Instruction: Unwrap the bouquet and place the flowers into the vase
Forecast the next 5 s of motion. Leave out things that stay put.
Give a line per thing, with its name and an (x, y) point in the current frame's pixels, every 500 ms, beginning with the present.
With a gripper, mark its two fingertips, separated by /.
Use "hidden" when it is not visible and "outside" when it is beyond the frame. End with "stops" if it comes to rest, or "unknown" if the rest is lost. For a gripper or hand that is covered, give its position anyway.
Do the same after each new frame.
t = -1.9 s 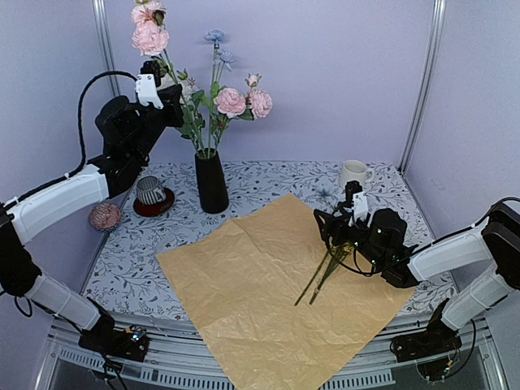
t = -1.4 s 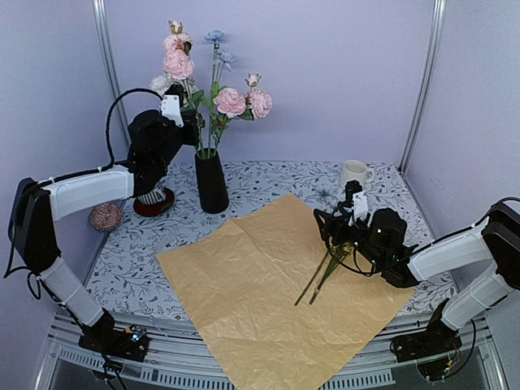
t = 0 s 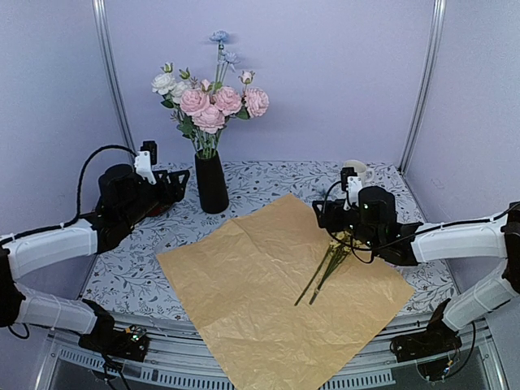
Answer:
light blue flower stem: (329, 250) (329, 250) (329, 250) (329, 250) (329, 251) (329, 235) (328, 190) (327, 145) (311, 115) (263, 115) (234, 117)
yellow flower bunch: (336, 258) (336, 258) (336, 258) (336, 258) (336, 259) (336, 259) (335, 255) (334, 250) stops
robot's left gripper: (167, 173)/(188, 173) (176, 189)/(193, 193) (191, 194)/(208, 204) (187, 198)/(204, 209) (185, 196)/(203, 207) (185, 197)/(203, 208) (185, 197)/(203, 208) (189, 200)/(206, 211) (202, 180)/(214, 193) (226, 174)/(232, 186) (249, 180)/(254, 195)
robot's right gripper: (314, 203)/(335, 202) (330, 229)/(341, 234) (333, 250)/(340, 253) (320, 244)/(326, 248) (322, 258)/(329, 262) (322, 260)/(323, 261) (327, 228)/(329, 229) (322, 198)/(322, 198) (314, 193)/(315, 192) (273, 201)/(274, 200) (250, 214)/(251, 213)

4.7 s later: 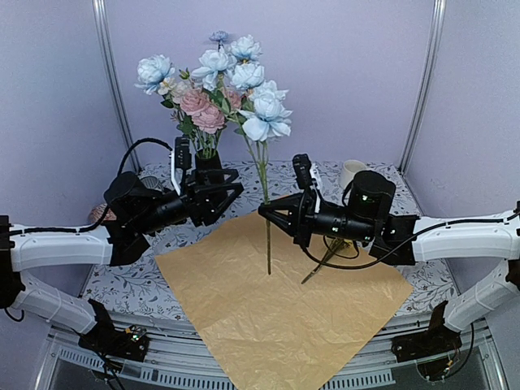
light blue flower stem: (240, 115) (228, 119) (216, 123) (208, 122) (184, 111) (168, 92) (157, 73) (153, 64) (166, 79) (179, 97) (184, 107)
robot's left gripper: (237, 173)/(242, 187) (252, 180)/(256, 194) (253, 180)/(254, 184) (249, 179)/(249, 180) (215, 154)/(215, 155) (176, 106)/(176, 106) (167, 78)/(168, 78) (170, 86)/(170, 85) (185, 104)/(186, 104) (196, 127)/(197, 127) (197, 137)/(205, 137)
robot's right gripper: (259, 210)/(260, 209) (249, 217)/(250, 216) (248, 220)/(249, 218) (262, 212)/(273, 202) (320, 191)/(337, 189) (323, 214)/(340, 209) (321, 210)/(338, 204) (319, 211)/(335, 204) stops

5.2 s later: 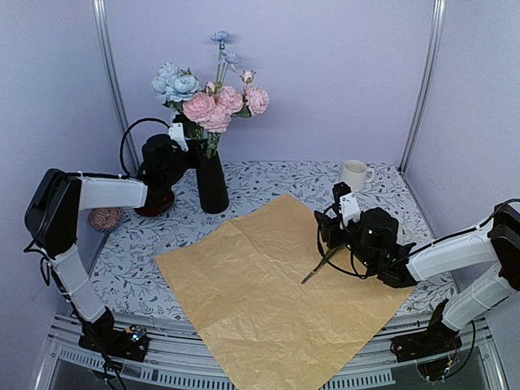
light blue flower stem: (184, 109) (184, 117) (179, 122) (172, 126) stops
yellow flower bunch: (334, 248) (334, 248) (334, 248) (334, 248) (334, 248) (334, 248) (334, 248) (334, 248) (335, 250) (329, 243) (321, 209)
robot's left gripper: (196, 141)/(206, 141) (195, 153)/(208, 153) (187, 164)/(209, 162) (167, 175)/(192, 172) (156, 208)/(178, 209) (163, 203)/(186, 206) (166, 204)/(189, 207) (167, 203)/(189, 208) (166, 203)/(189, 207) (169, 200)/(191, 205) (191, 205)/(207, 210)
robot's right gripper: (316, 213)/(332, 206) (315, 213)/(332, 206) (314, 213)/(331, 206) (313, 214)/(330, 207) (316, 197)/(333, 200) (326, 234)/(342, 241) (327, 249)/(340, 255) (319, 250)/(332, 255) (325, 255)/(335, 259) (327, 253)/(329, 254) (321, 225)/(322, 225)

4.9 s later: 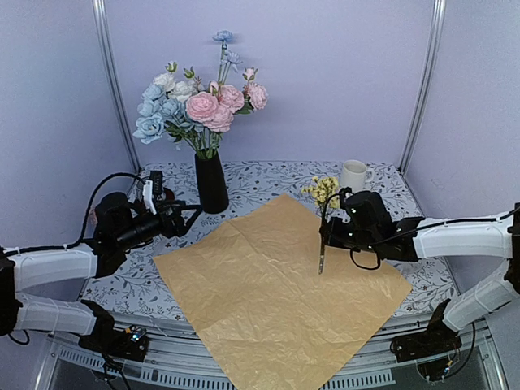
yellow flower bunch: (323, 213) (301, 179) (283, 180) (278, 183) (271, 182) (253, 173) (224, 153) (199, 135) (197, 128) (197, 129) (199, 137)
robot's left gripper: (186, 204)/(202, 208) (226, 203)/(237, 210) (267, 196)/(273, 204) (279, 202)/(282, 207) (284, 204)/(284, 204) (251, 191)/(251, 191) (205, 175)/(206, 175) (197, 141)/(197, 142) (199, 130)/(199, 131) (201, 139)/(202, 140) (201, 146)/(202, 146)
robot's right gripper: (322, 229)/(324, 230) (303, 207)/(304, 206) (288, 213)/(289, 212) (283, 218)/(284, 217) (280, 219)/(284, 213) (302, 209)/(316, 198) (324, 197)/(344, 191) (322, 210)/(341, 203) stops

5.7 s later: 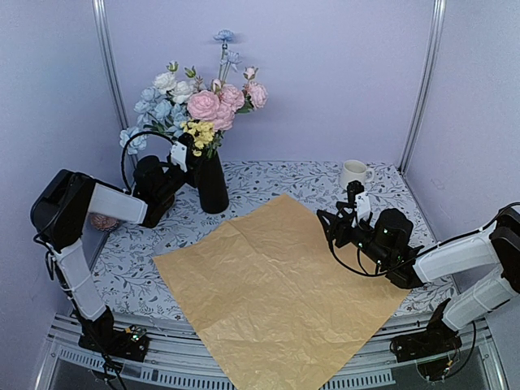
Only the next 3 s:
robot's left gripper: (204, 153)/(204, 153) (202, 156)/(206, 158) (192, 166)/(205, 174) (181, 177)/(201, 190) (166, 184)/(188, 197) (132, 195)/(158, 199) (118, 203)/(144, 203)
robot's right gripper: (319, 211)/(337, 204) (319, 211)/(337, 204) (319, 211)/(337, 204) (319, 211)/(337, 204) (330, 207)/(349, 201) (364, 194)/(387, 193) (404, 205)/(428, 207)

